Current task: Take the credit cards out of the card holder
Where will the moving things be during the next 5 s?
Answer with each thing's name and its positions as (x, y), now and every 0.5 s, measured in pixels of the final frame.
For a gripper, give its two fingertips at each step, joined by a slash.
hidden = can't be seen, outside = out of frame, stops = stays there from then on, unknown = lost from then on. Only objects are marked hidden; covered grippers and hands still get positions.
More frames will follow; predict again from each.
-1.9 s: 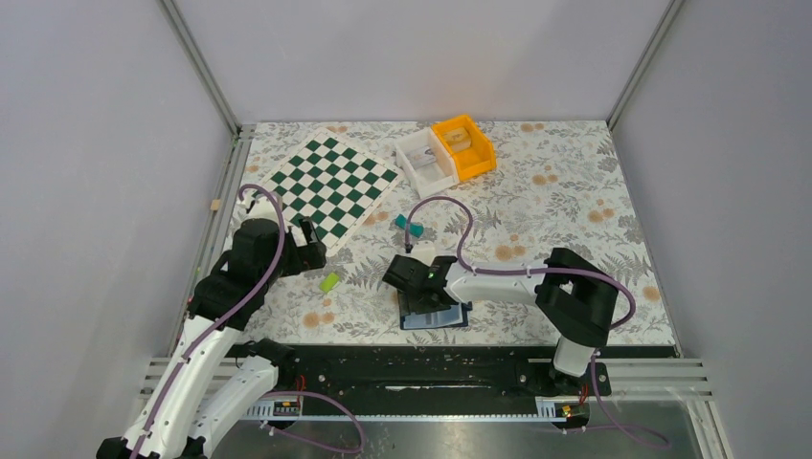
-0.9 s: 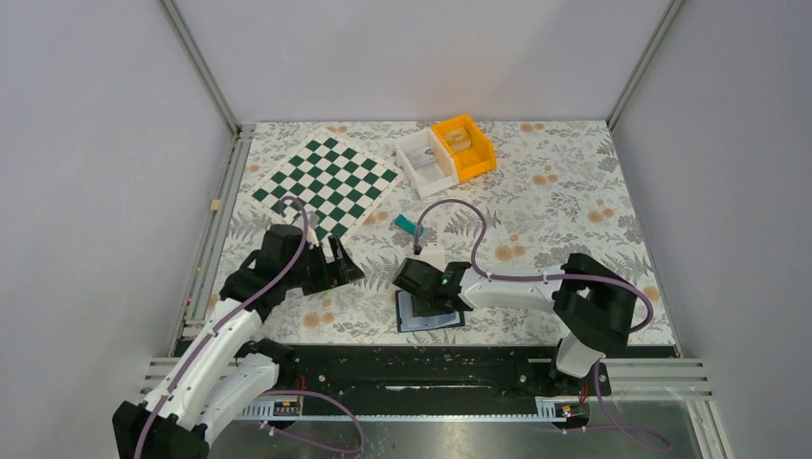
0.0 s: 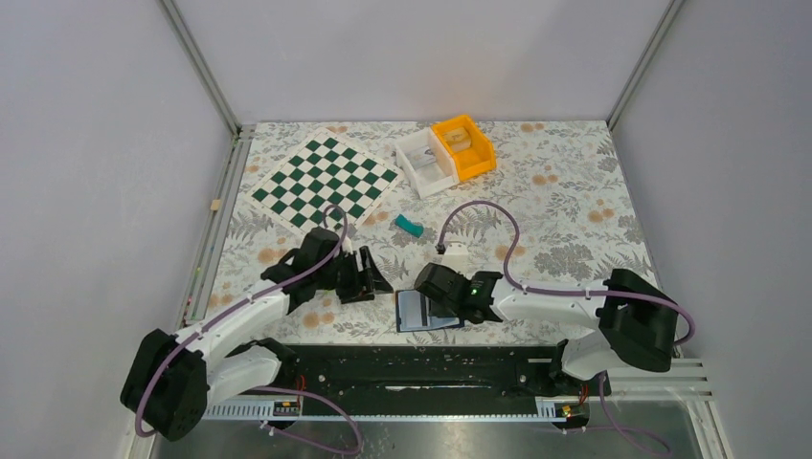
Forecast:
robot's left gripper: (375, 296)/(392, 289) (403, 302)/(413, 298) (416, 303)/(425, 301) (419, 304)/(429, 301) (411, 300)/(419, 298) (410, 305)/(411, 304) (409, 306)/(409, 306) (410, 306)/(410, 306) (410, 306)/(410, 306) (405, 308)/(408, 308) (397, 311)/(400, 310)

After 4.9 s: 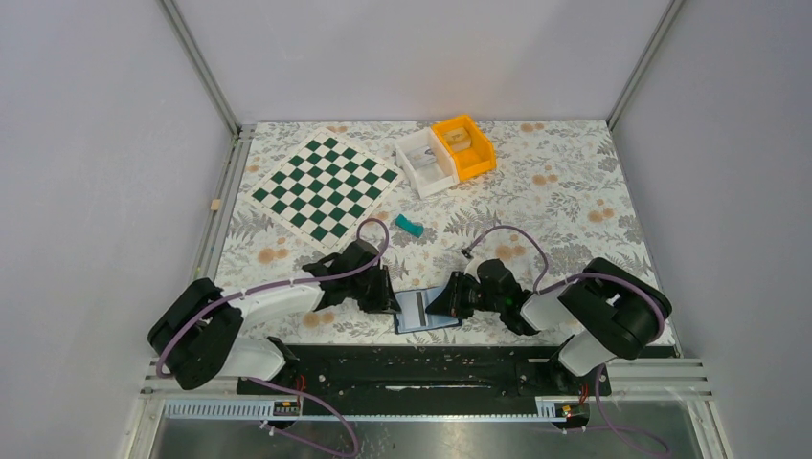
first grey credit card: (412, 308) (412, 308) (412, 308) (413, 307) (417, 306) (428, 304) (441, 302) (444, 295) (445, 289) stops
robot's left gripper: (397, 311)/(400, 310) (398, 313)/(400, 312) (398, 313)/(400, 313) (398, 313)/(400, 313) (400, 311)/(402, 311) (401, 311)/(402, 310) (397, 311)/(401, 310) (402, 279)/(413, 281) (423, 287)/(432, 306) (434, 296)/(440, 316) (435, 293)/(441, 309)
robot's right gripper: (426, 309)/(428, 309) (422, 309)/(424, 310) (423, 310)/(423, 310) (424, 310)/(424, 310) (429, 307)/(429, 307) (441, 306)/(441, 306) (451, 302)/(451, 302) (452, 293)/(452, 293) (454, 289)/(454, 289) stops

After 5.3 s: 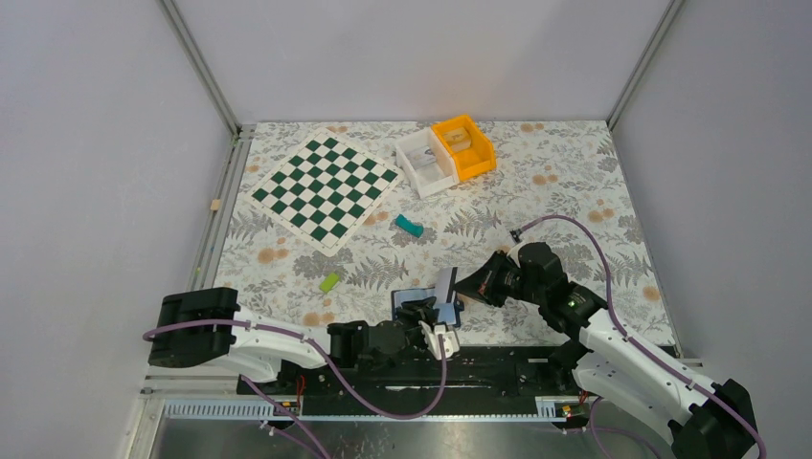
first grey credit card: (445, 285) (444, 290) (425, 265) (402, 219) (399, 157) (420, 152) stops
robot's left gripper: (436, 298)/(439, 307) (433, 297)/(433, 297) (411, 272)/(411, 272) (385, 236)/(385, 236) (394, 149)/(394, 149) (412, 162)/(412, 162) (418, 149)/(419, 149) stops
robot's right gripper: (454, 286)/(454, 286) (453, 284)/(456, 287) (458, 274)/(470, 278) (455, 272)/(470, 274) (456, 280)/(472, 283) stops

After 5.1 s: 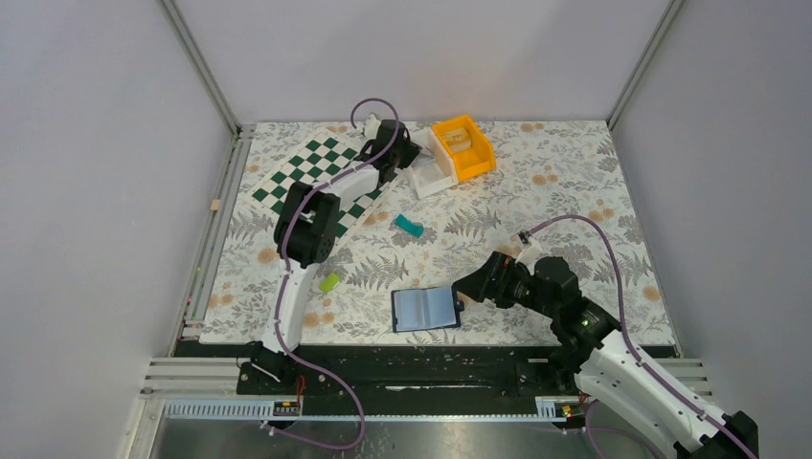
robot's left gripper: (416, 150)/(418, 147) (415, 149)/(420, 143) (412, 150)/(418, 143) (407, 151)/(414, 143) (402, 147)/(413, 140) (357, 245)/(372, 242) (322, 256)/(341, 253) (314, 254)/(335, 250) (328, 259)/(347, 257) (359, 291)/(372, 287) (384, 307)/(393, 304)
robot's right gripper: (454, 284)/(473, 288) (456, 282)/(475, 286) (456, 283)/(476, 286) (457, 284)/(477, 288) (455, 281)/(474, 287) (429, 295)/(451, 301) (396, 303)/(425, 302) (401, 312)/(429, 308) (406, 312)/(423, 309) stops

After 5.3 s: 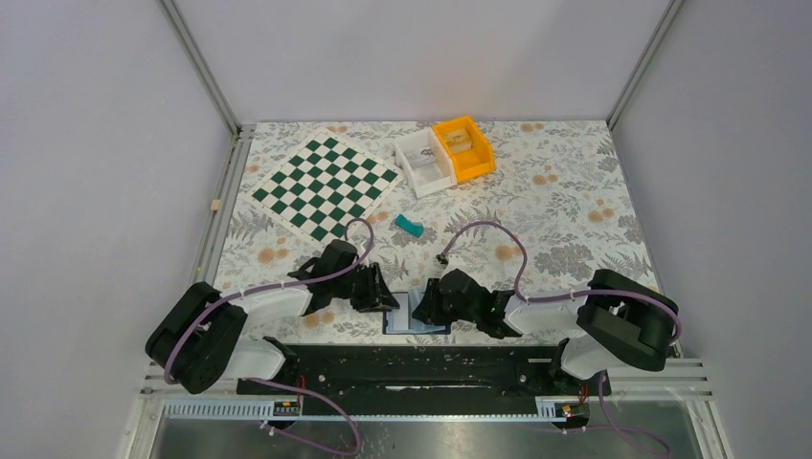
robot's left gripper: (392, 308)/(399, 305) (395, 302)/(401, 300) (396, 300)/(401, 299) (400, 295)/(404, 294) (406, 298)/(410, 297) (421, 303)/(424, 303) (421, 296)/(425, 295) (398, 295)/(402, 294) (390, 313)/(393, 312) stops
robot's right gripper: (413, 313)/(418, 313) (414, 312)/(418, 312) (413, 312)/(417, 312) (413, 313)/(416, 313) (411, 314)/(420, 314) (420, 299)/(434, 299) (418, 307)/(423, 307) (410, 317)/(416, 317) stops

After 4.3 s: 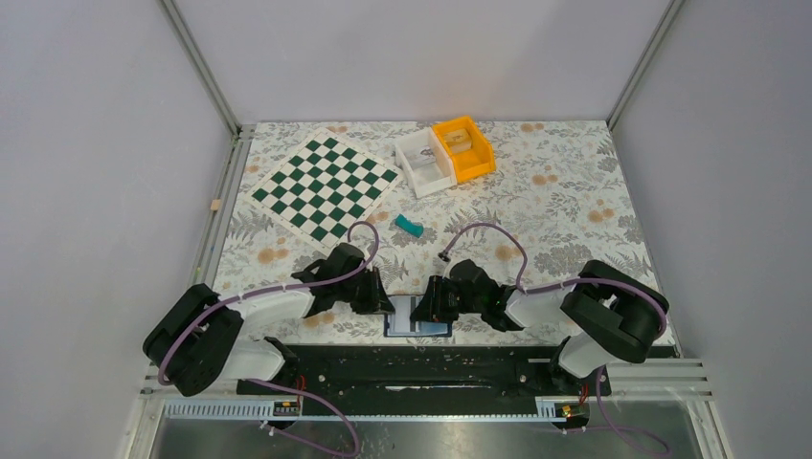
second grey credit card: (405, 314) (406, 313) (412, 307) (416, 303) (415, 304) (419, 304) (426, 304) (436, 301) (431, 294) (426, 287) (422, 283)
robot's left gripper: (392, 311)/(394, 310) (393, 309)/(395, 309) (397, 306)/(399, 306) (398, 305)/(400, 305) (398, 305)/(400, 304) (398, 304)/(400, 304) (398, 304)/(400, 304) (387, 301)/(398, 299) (398, 288)/(412, 296) (408, 293)/(421, 312) (415, 290)/(425, 312)
robot's right gripper: (410, 316)/(416, 317) (415, 317)/(415, 317) (423, 309)/(423, 309) (428, 306)/(428, 306) (426, 306)/(426, 306) (431, 307)/(431, 307) (436, 306)/(436, 306) (445, 302)/(445, 302) (438, 291)/(438, 291) (430, 286)/(430, 286) (431, 286)/(431, 286)

